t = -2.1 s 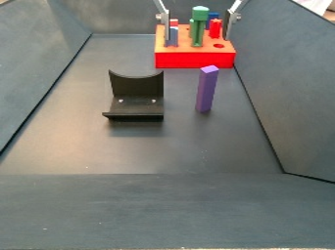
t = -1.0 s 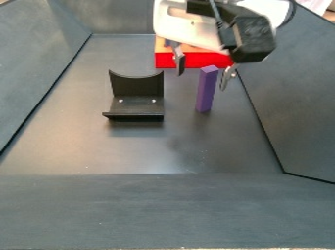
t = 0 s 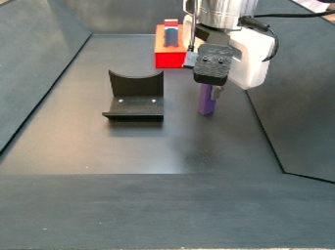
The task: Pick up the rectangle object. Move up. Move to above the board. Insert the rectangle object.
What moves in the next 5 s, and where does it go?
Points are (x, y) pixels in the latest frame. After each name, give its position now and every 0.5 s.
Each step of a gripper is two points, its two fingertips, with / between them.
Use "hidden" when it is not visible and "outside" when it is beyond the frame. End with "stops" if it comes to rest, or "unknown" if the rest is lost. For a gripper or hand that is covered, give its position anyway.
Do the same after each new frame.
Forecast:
purple rectangular block: (209, 91) (208, 90) (206, 90) (208, 79) (209, 60) (208, 38) (207, 16) (207, 3) hidden hidden hidden
gripper: (205, 91)/(215, 99) (203, 89)/(214, 97) (202, 89)/(212, 97) (203, 80)/(213, 88) (204, 62)/(215, 70) (202, 35)/(215, 42) outside/(218, 2) outside outside outside outside

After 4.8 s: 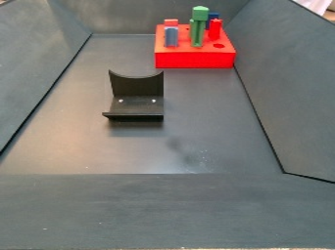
purple rectangular block: hidden hidden hidden hidden hidden hidden (168, 1) (167, 3) (168, 5) (168, 7) (169, 8)
gripper: outside outside outside outside outside outside outside outside outside/(169, 3) (169, 1)/(169, 4) (170, 4)/(169, 7)

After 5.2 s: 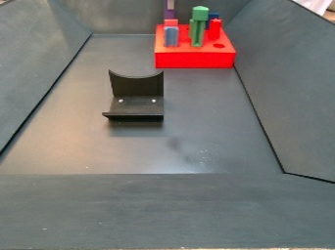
purple rectangular block: (169, 8) (170, 11) (170, 13) (170, 14) (171, 14) (172, 15) (169, 15) (169, 15) (173, 15) (173, 15) (171, 15)
gripper: (171, 5)/(170, 8) (171, 9)/(171, 12) (171, 12)/(171, 16) (171, 13)/(171, 17) (172, 13)/(172, 17) (173, 13)/(173, 17) (169, 13)/(169, 17) (169, 13)/(170, 17) (175, 14)/(175, 17) (175, 13)/(175, 17) (171, 13)/(171, 16)

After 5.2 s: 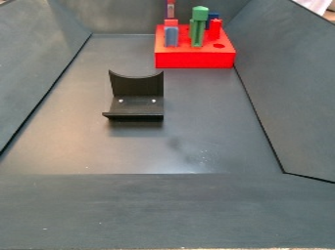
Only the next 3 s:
purple rectangular block: (170, 15) (170, 15) (171, 15) (170, 15) (170, 21) (170, 26) (171, 27)
gripper: (170, 13)/(171, 17) (172, 13)/(173, 16) (172, 13)/(172, 17) (171, 14)/(171, 17) (169, 19)/(170, 23) (171, 27)/(172, 30) (171, 27)/(172, 30)

